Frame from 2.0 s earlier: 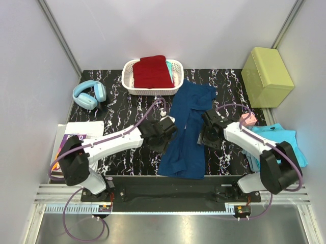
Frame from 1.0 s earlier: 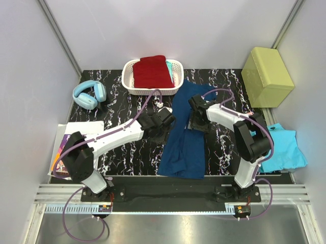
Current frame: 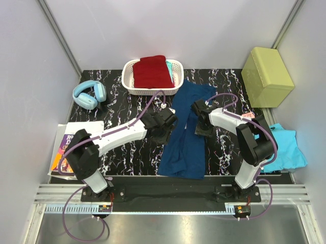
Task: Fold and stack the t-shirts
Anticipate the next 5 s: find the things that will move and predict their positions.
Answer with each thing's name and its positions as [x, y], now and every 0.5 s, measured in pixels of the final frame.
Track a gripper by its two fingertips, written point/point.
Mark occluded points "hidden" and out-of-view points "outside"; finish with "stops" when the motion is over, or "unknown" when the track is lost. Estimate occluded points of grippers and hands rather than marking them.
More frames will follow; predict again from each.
navy blue t-shirt: [187, 131] [188, 131] [193, 130] [198, 130] [202, 129] stops
robot's left gripper: [158, 140]/[165, 142] [158, 140]/[165, 142] [158, 140]/[165, 143] [161, 139]/[169, 142] [175, 123]/[182, 124] [176, 131]/[183, 133] [178, 126]/[184, 127] [172, 134]/[178, 135] [173, 133]/[179, 134] [169, 137]/[175, 138] [169, 136]/[175, 138]
robot's right gripper: [200, 136]/[206, 138] [203, 137]/[203, 137] [215, 134]/[215, 134] [220, 133]/[221, 133] [213, 116]/[225, 123] [199, 129]/[211, 133] [199, 141]/[210, 145] [201, 147]/[210, 150] [200, 159]/[209, 162] [201, 161]/[206, 162] [202, 164]/[202, 164]

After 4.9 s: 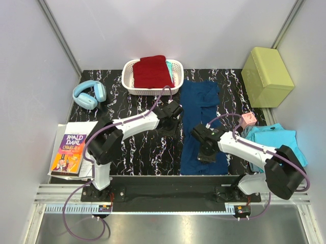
robot's left gripper: [169, 136]/[175, 138] [169, 136]/[175, 138] [172, 133]/[178, 134] [168, 139]/[174, 140] [168, 139]/[174, 140] [168, 139]/[174, 140] [175, 138]/[180, 140] [185, 131]/[191, 132] [176, 150]/[181, 151] [187, 146]/[189, 147] [185, 154]/[188, 155]
robot's right gripper: [203, 163]/[203, 163] [200, 169]/[203, 170] [195, 133]/[204, 136] [197, 136]/[203, 137] [200, 142]/[200, 142] [205, 140]/[205, 140] [207, 140]/[207, 140] [207, 140]/[207, 140] [205, 140]/[205, 140] [203, 138]/[203, 138] [203, 137]/[203, 137]

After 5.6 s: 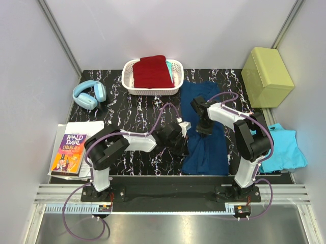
navy blue t-shirt: [204, 130] [204, 130] [204, 130] [204, 130] [204, 130] [205, 130] [205, 129] [205, 129] [205, 129] [203, 125] [201, 121]
robot's left gripper: [189, 154]/[189, 154] [181, 155]/[181, 155] [176, 155]/[177, 155] [184, 144]/[186, 144] [187, 145]/[189, 145] [186, 136]/[187, 136] [188, 101]/[190, 101] [187, 117]/[188, 117] [187, 117]/[188, 117] [184, 112]/[185, 112] [181, 108]/[182, 107]
robot's right gripper: [203, 137]/[203, 137] [204, 138]/[204, 138] [201, 133]/[204, 135] [199, 117]/[202, 118] [198, 113]/[201, 114] [199, 112]/[202, 113] [206, 87]/[210, 90] [209, 98]/[212, 100] [209, 112]/[212, 113] [208, 110]/[209, 111] [204, 102]/[205, 103]

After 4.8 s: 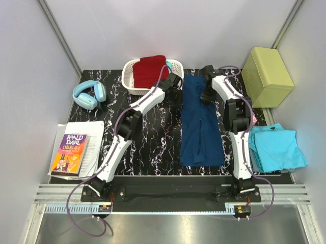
robot's left gripper: [181, 108]/[182, 108] [179, 107]/[182, 107] [178, 120]/[192, 125] [170, 147]/[185, 152] [168, 150]/[183, 156] [160, 143]/[176, 147] [159, 144]/[175, 148] [159, 144]/[175, 148] [159, 145]/[175, 149] stops
robot's right gripper: [206, 105]/[207, 105] [201, 102]/[210, 105] [206, 104]/[219, 109] [208, 136]/[219, 141] [196, 155]/[207, 156] [200, 157]/[208, 158] [194, 156]/[202, 156] [198, 158]/[200, 158] [203, 157]/[203, 157] [207, 157]/[207, 157] [211, 161]/[211, 161]

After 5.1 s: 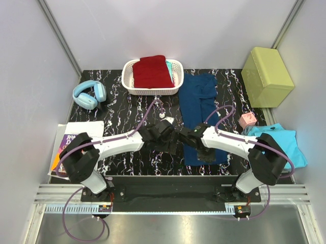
robot's left gripper: [160, 147]/[175, 151] [160, 147]/[176, 151] [154, 149]/[170, 153] [155, 144]/[171, 147] [153, 146]/[169, 149] [153, 145]/[170, 148] [153, 145]/[169, 148] [153, 145]/[169, 148] [153, 145]/[169, 148] [155, 146]/[170, 150] [173, 151]/[188, 158]
robot's right gripper: [211, 163]/[211, 163] [196, 145]/[209, 148] [195, 150]/[195, 150] [203, 162]/[203, 162] [203, 168]/[203, 168] [196, 155]/[202, 156] [204, 158]/[205, 158] [206, 155]/[209, 156] [209, 164]/[212, 164] [205, 141]/[211, 144] [202, 130]/[210, 133]

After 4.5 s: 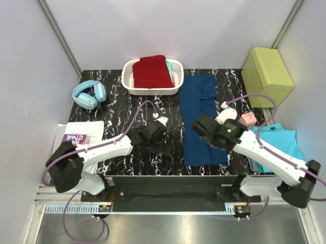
navy blue t-shirt: [202, 120] [202, 120] [202, 120] [202, 120] [202, 121] [199, 121] [194, 125] [192, 127] stops
robot's left gripper: [156, 147]/[172, 151] [177, 150]/[191, 158] [181, 156]/[194, 163] [182, 160]/[187, 163] [185, 158]/[191, 162] [186, 160]/[186, 160] [164, 165]/[167, 166] [160, 153]/[174, 160] [159, 154]/[172, 161] stops
robot's right gripper: [205, 135]/[212, 139] [202, 131]/[210, 133] [210, 127]/[218, 129] [212, 126]/[219, 128] [214, 126]/[220, 129] [216, 125]/[222, 128] [215, 128]/[221, 130] [211, 149]/[218, 151] [206, 163]/[214, 165] [203, 171]/[211, 174] [203, 175]/[211, 177]

